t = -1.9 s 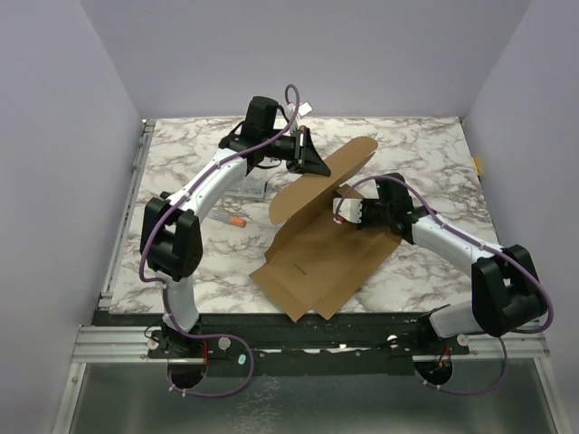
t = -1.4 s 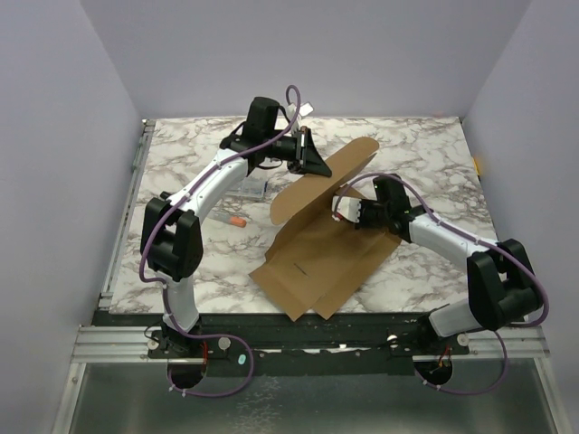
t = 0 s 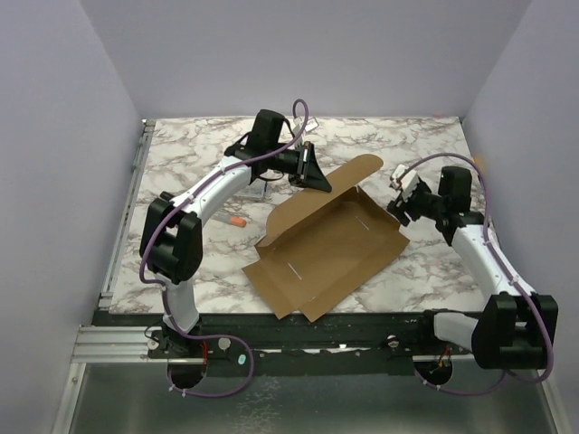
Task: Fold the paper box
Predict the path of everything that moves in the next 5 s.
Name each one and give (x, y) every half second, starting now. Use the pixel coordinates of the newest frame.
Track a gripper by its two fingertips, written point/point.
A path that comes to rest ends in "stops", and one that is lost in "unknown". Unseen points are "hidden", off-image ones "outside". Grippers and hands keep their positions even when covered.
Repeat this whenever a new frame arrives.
brown cardboard box: (325, 238) (326, 237) (329, 237) (331, 237) (331, 232) (329, 227) (326, 227) (324, 225) (328, 230) (329, 234) (327, 235)
robot's left gripper: (331, 188)/(331, 188) (331, 185)/(331, 185) (332, 181)/(332, 181) (333, 180)/(333, 180) (336, 176)/(336, 176) (342, 179)/(342, 179) (344, 183)/(344, 183) (346, 185)/(346, 185) (341, 183)/(341, 183) (333, 186)/(334, 186) (330, 187)/(330, 187)
robot's right gripper: (389, 209)/(401, 190) (403, 238)/(410, 227) (403, 252)/(407, 227) (398, 280)/(396, 250) (393, 258)/(389, 242) (385, 247)/(382, 234) (376, 249)/(375, 236) (367, 243)/(368, 225) (368, 237)/(371, 217) (386, 236)/(391, 223) (392, 266)/(396, 247)

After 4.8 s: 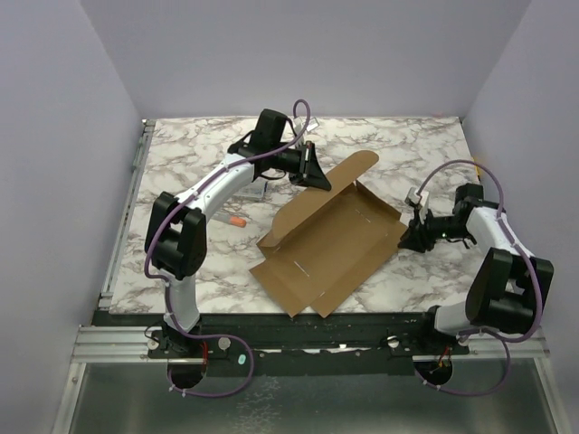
brown cardboard box: (327, 235) (327, 236) (328, 236) (328, 237) (327, 237) (323, 233) (318, 228) (318, 217) (320, 205) (318, 201) (318, 201)
robot's left gripper: (330, 187)/(330, 186) (329, 188)/(330, 188) (329, 188)/(330, 188) (328, 187)/(329, 187) (328, 188)/(329, 188) (331, 191)/(332, 191) (332, 189)/(332, 189) (326, 179)/(326, 179) (275, 129)/(289, 131) (310, 228)/(319, 244) (322, 250)/(328, 265)
robot's right gripper: (398, 246)/(401, 239) (396, 239)/(397, 235) (401, 240)/(403, 235) (392, 268)/(391, 237) (382, 260)/(380, 236) (365, 249)/(364, 239) (357, 244)/(357, 236) (355, 242)/(355, 239) (356, 249)/(356, 248) stops

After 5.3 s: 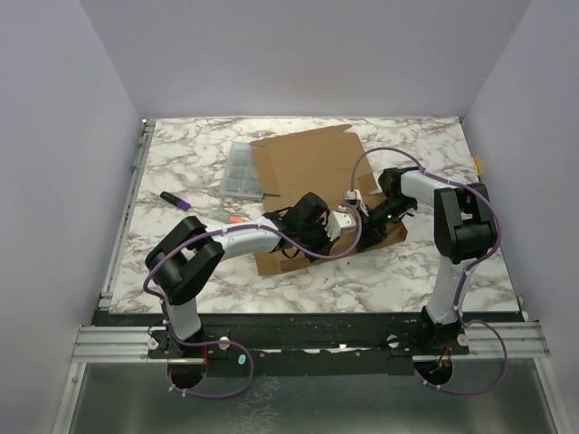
brown cardboard box: (318, 201) (304, 198) (296, 196) (292, 189) (293, 185) (294, 184) (296, 184) (297, 184) (295, 182) (280, 182) (270, 182)
robot's left gripper: (328, 256)/(328, 256) (320, 242)/(320, 242) (319, 241)/(319, 241) (319, 229)/(319, 229) (317, 226)/(317, 226) (316, 225)/(316, 225) (316, 225)/(316, 225) (315, 225)/(315, 225) (315, 223)/(315, 223) (308, 217)/(311, 219) (308, 217)/(309, 217)
robot's right gripper: (357, 250)/(357, 247) (370, 217)/(372, 199) (363, 222)/(363, 218) (358, 221)/(359, 218) (355, 202)/(358, 194) (366, 206)/(364, 184) (375, 215)/(375, 206) (362, 187)/(363, 179) (349, 205)/(350, 202) (348, 204)/(349, 202) (338, 198)/(339, 196)

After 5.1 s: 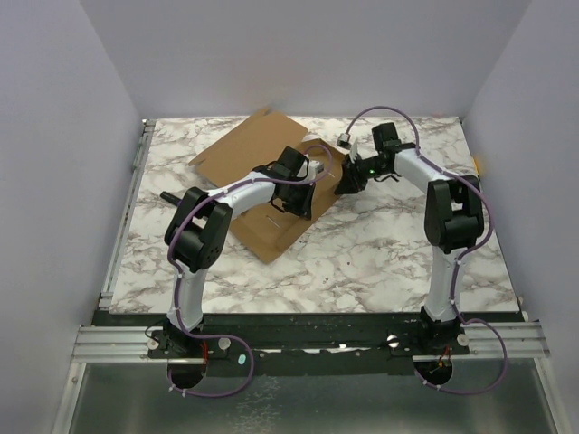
brown cardboard box: (269, 183) (265, 184) (261, 185) (264, 185) (276, 191) (284, 194) (287, 189) (293, 181) (296, 178) stops
robot's left gripper: (308, 217)/(309, 217) (307, 217)/(309, 218) (305, 215)/(306, 216) (313, 208)/(313, 208) (338, 209)/(338, 209) (336, 218)/(342, 217) (293, 187)/(313, 188) (338, 209)/(363, 228) (350, 203)/(365, 212) (350, 213)/(350, 213) (348, 212)/(349, 213)
robot's right gripper: (335, 193)/(337, 191) (330, 192)/(332, 190) (328, 194)/(331, 190) (347, 195)/(355, 196) (345, 180)/(346, 187) (345, 181)/(345, 183) (347, 180)/(347, 180) (355, 174)/(355, 174) stops

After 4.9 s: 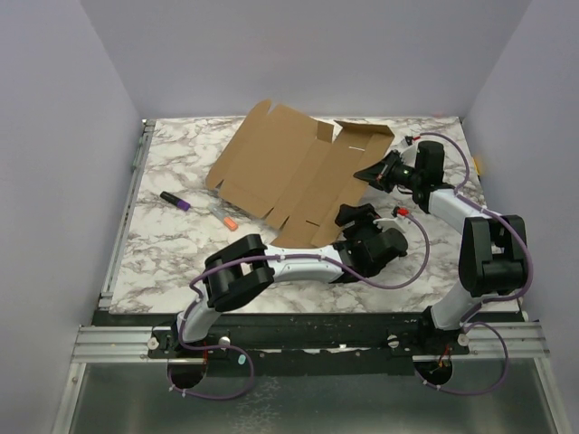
brown cardboard box: (299, 176) (298, 178) (298, 180) (299, 186) (299, 193) (298, 198) stops
robot's left gripper: (343, 206)/(356, 218) (338, 206)/(353, 221) (339, 216)/(339, 216) (336, 225)/(336, 225) (339, 235)/(339, 235) (336, 243)/(352, 263) (331, 223)/(350, 237) (346, 242)/(352, 247) (341, 244)/(341, 244) stops
robot's right gripper: (355, 175)/(356, 175) (355, 174)/(356, 175) (355, 172)/(358, 178) (364, 174)/(365, 176) (367, 176)/(378, 191) (405, 186)/(423, 194) (402, 196)/(416, 187) (397, 209)/(407, 198) (391, 191)/(400, 179) (382, 187)/(392, 175) (380, 188)/(386, 183)

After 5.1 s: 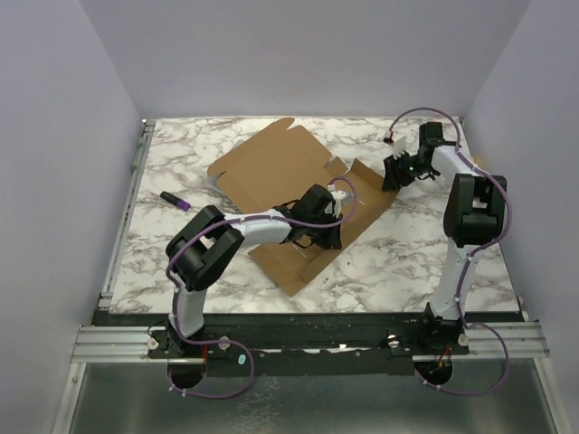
robot's right gripper: (383, 189)/(388, 185) (385, 185)/(397, 178) (385, 196)/(390, 193) (382, 199)/(384, 198) (379, 199)/(381, 197) (381, 195)/(384, 193) (370, 201)/(372, 200) (370, 208)/(372, 204) (370, 201)/(374, 192) (362, 212)/(366, 200) (366, 210)/(369, 206)

